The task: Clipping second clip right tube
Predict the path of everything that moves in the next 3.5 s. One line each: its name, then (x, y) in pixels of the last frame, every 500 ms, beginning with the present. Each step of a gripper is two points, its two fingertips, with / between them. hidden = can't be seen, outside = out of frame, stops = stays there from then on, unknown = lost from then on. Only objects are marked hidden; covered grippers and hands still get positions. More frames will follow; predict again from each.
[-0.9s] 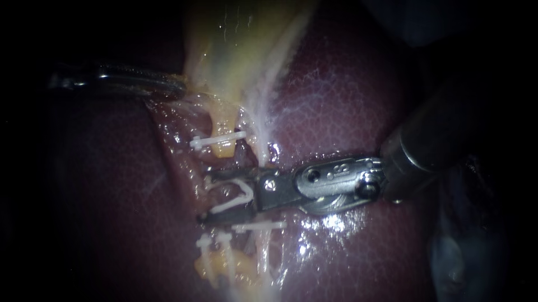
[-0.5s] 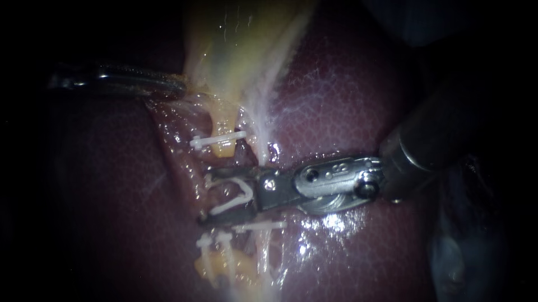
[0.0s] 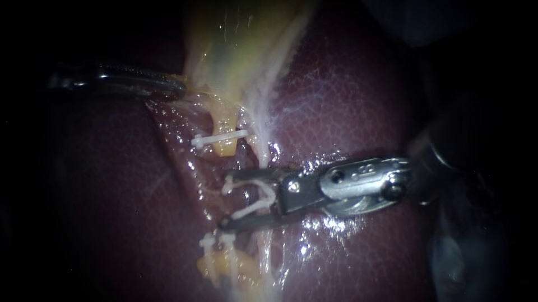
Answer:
white surgical clip: (250, 196) (301, 186) (307, 185) (291, 194) (279, 201) (266, 208) (260, 212) (256, 214)
right gripper: (225, 175)/(219, 226) (274, 165)/(266, 214) (283, 170)/(273, 210) (268, 181)/(261, 216) (253, 190)/(248, 223) (238, 198)/(234, 230) (227, 206)/(225, 229) (219, 212)/(219, 226)

